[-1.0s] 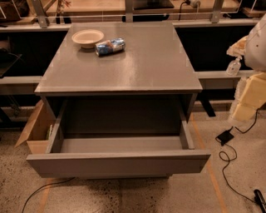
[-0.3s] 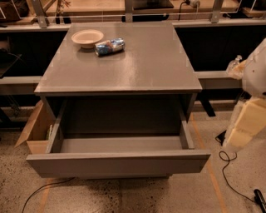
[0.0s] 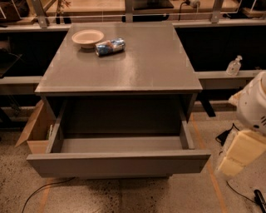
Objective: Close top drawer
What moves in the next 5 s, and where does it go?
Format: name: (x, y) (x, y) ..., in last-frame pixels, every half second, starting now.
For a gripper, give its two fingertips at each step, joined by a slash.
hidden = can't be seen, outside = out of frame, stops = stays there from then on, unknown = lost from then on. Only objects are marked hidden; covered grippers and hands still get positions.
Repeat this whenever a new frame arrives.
gray top drawer: (120, 136) (120, 136) (120, 136) (120, 136) (120, 136) (120, 136) (120, 136) (120, 135) (120, 133) (120, 128) (120, 123)
robot gripper with yellow fingers: (217, 175)/(226, 177) (210, 187)/(219, 190) (203, 200)/(213, 203) (185, 209)/(195, 211) (168, 211)/(180, 211) (162, 199)/(172, 201) (156, 185)/(164, 189) (151, 173)/(158, 179) (149, 167)/(155, 173) (149, 161)/(155, 166) (146, 151)/(153, 156)

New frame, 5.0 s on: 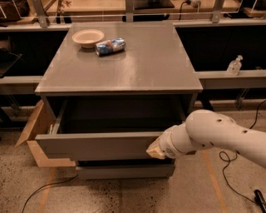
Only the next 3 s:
gray top drawer: (120, 123) (119, 118) (120, 115) (119, 112) (119, 109) stops
robot gripper with yellow fingers: (146, 151)/(153, 156) (144, 141)/(150, 147) (141, 133)/(147, 138) (139, 127)/(145, 132) (135, 120)/(141, 125) (139, 122)/(145, 127) (148, 127)/(154, 131)

